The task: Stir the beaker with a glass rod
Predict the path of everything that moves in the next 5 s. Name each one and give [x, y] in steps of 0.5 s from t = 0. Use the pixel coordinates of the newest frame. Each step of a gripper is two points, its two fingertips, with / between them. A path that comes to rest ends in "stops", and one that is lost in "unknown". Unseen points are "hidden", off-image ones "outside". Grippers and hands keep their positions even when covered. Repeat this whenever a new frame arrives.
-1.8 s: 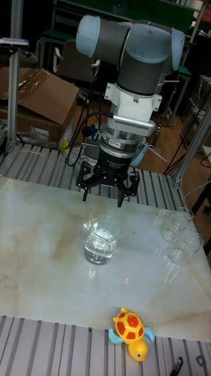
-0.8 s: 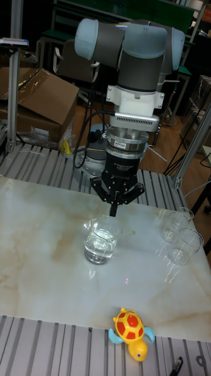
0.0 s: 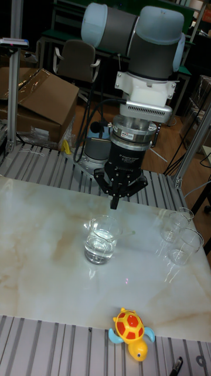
black two-finger gripper: [112, 208]/[115, 209] [108, 204]/[113, 205] [109, 207]/[118, 208] [111, 211]/[124, 211] [115, 215]/[129, 215] [119, 220]/[136, 220] [121, 222]/[139, 222] [121, 224]/[141, 224] [119, 226]/[140, 226] [118, 228]/[140, 228] [120, 231]/[141, 230]

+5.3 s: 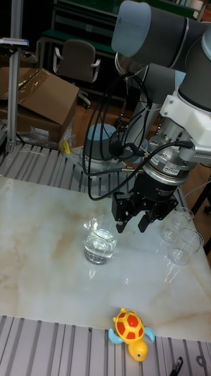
black two-finger gripper: [120, 233]/[142, 232] [120, 234]/[141, 234] [120, 236]/[141, 235] [120, 237]/[140, 237] [120, 238]/[139, 238] [120, 237]/[138, 237] [120, 237]/[140, 237] [120, 238]/[140, 238] [121, 240]/[140, 240] [122, 242]/[140, 242] [123, 242]/[139, 242]

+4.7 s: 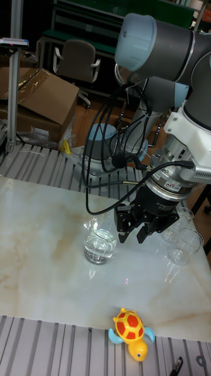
glass stirring rod: [113, 239] [113, 239] [113, 239] [113, 239] [113, 239] [114, 238] [117, 236] [119, 234] [121, 230] [122, 228] [124, 228]
black two-finger gripper: [122, 243]/[140, 243] [123, 241]/[139, 241] [124, 240]/[136, 240] [125, 240]/[133, 240] [126, 239]/[133, 239] [127, 238]/[133, 238] [131, 234]/[137, 234] [134, 230]/[139, 230] [136, 225]/[142, 226] [137, 222]/[143, 222] [139, 221]/[146, 221]

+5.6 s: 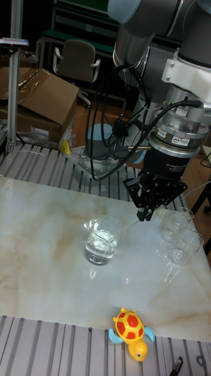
glass stirring rod: [126, 228] [123, 227] [122, 226] [122, 226] [124, 225] [126, 225] [126, 224] [124, 223] [122, 222] [120, 221] [118, 223]
black two-finger gripper: [142, 221]/[148, 220] [139, 220]/[145, 220] [137, 220]/[144, 219] [136, 219]/[143, 219] [139, 218]/[145, 218] [141, 217]/[148, 217] [141, 216]/[147, 215] [139, 215]/[145, 215] [137, 214]/[143, 214] [135, 213]/[140, 213] [133, 215]/[138, 215]

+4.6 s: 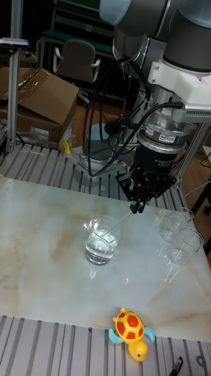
glass stirring rod: [120, 221] [117, 224] [117, 226] [117, 227] [117, 228] [116, 228] [116, 228] [115, 230] [113, 234] [112, 238] [111, 240]
black two-finger gripper: [135, 213]/[140, 213] [132, 216]/[138, 215] [131, 218]/[137, 217] [131, 219]/[137, 219] [130, 220]/[136, 220] [129, 221]/[135, 221] [129, 220]/[135, 220] [128, 221]/[135, 221] [127, 222]/[135, 222] [127, 223]/[135, 223] [128, 224]/[135, 224]

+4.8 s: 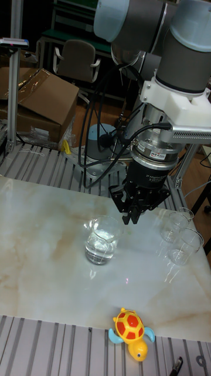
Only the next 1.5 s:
black two-finger gripper: [126, 224]/[135, 224] [131, 225]/[135, 224] [125, 223]/[128, 223] [120, 221]/[123, 221]

